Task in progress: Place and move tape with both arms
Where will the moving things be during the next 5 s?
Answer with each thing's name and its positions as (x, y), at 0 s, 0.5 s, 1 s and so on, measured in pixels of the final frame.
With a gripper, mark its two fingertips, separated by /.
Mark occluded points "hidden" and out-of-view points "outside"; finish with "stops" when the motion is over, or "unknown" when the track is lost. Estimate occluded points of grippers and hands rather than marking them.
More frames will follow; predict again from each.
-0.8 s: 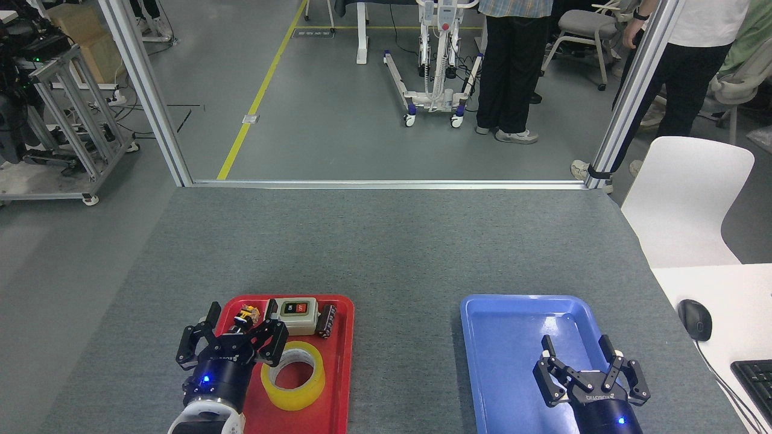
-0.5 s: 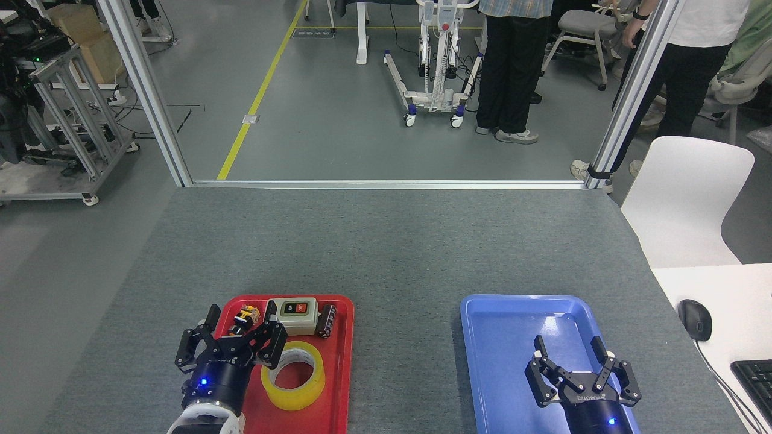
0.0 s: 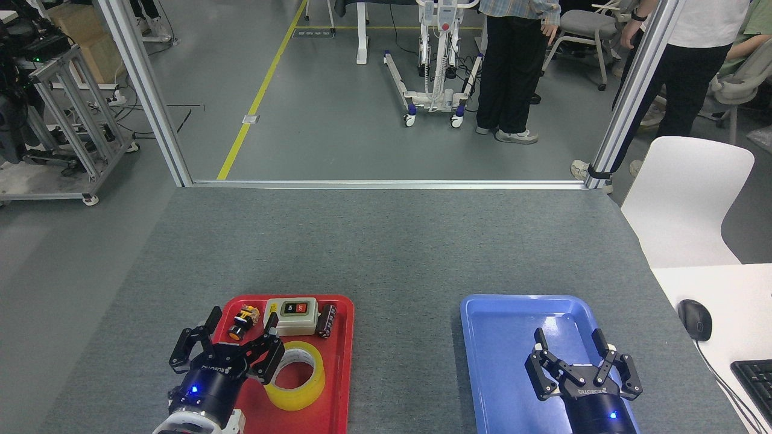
yellow tape roll: (293, 375) (293, 375) (293, 375) (293, 375) (300, 350) (320, 330) (378, 351) (403, 371) (406, 377) stops
robot's left gripper: (219, 308)/(270, 312) (280, 343)/(326, 356) (300, 359)/(344, 371) (308, 363)/(338, 371) (333, 362)/(333, 362) (340, 330)/(340, 330) (408, 367)/(408, 367) (433, 386)/(433, 386) (408, 350)/(448, 384) (279, 280)/(323, 290) (202, 290)/(250, 281)
robot's right gripper: (591, 329)/(538, 330) (588, 327)/(535, 328) (588, 330)/(535, 330) (589, 328)/(536, 329) (591, 333)/(538, 333) (591, 335)/(538, 335) (588, 334)/(535, 335) (596, 335)/(542, 336) (595, 339)/(542, 340) (575, 346)/(524, 350) (495, 347)/(448, 354)

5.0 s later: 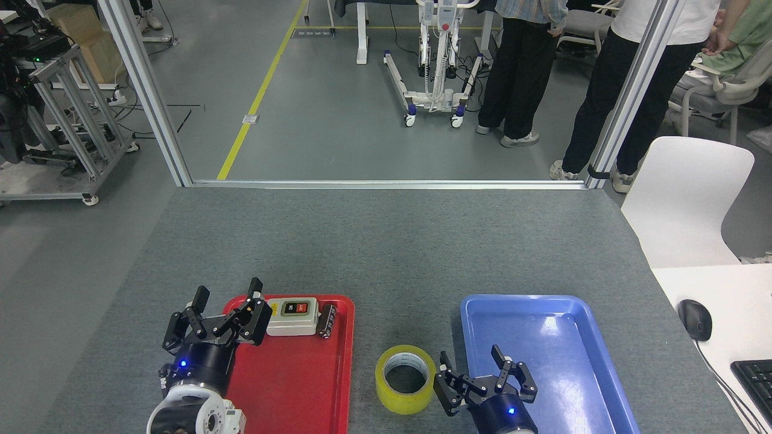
yellow tape roll: (405, 379) (405, 379) (401, 383) (396, 387) (414, 364) (489, 360) (529, 375) (540, 379) stops
robot's left gripper: (205, 288)/(253, 279) (241, 288)/(290, 285) (240, 289)/(289, 285) (244, 290)/(293, 287) (245, 307)/(294, 304) (244, 314)/(293, 311) stops
robot's right gripper: (489, 347)/(442, 354) (453, 360)/(408, 367) (436, 366)/(407, 370) (413, 373)/(413, 373) (423, 353)/(423, 353) (514, 343)/(514, 343) (551, 363)/(551, 363) (589, 370)/(542, 371) (600, 326)/(551, 328) (614, 319)/(563, 320) (611, 318)/(561, 319)

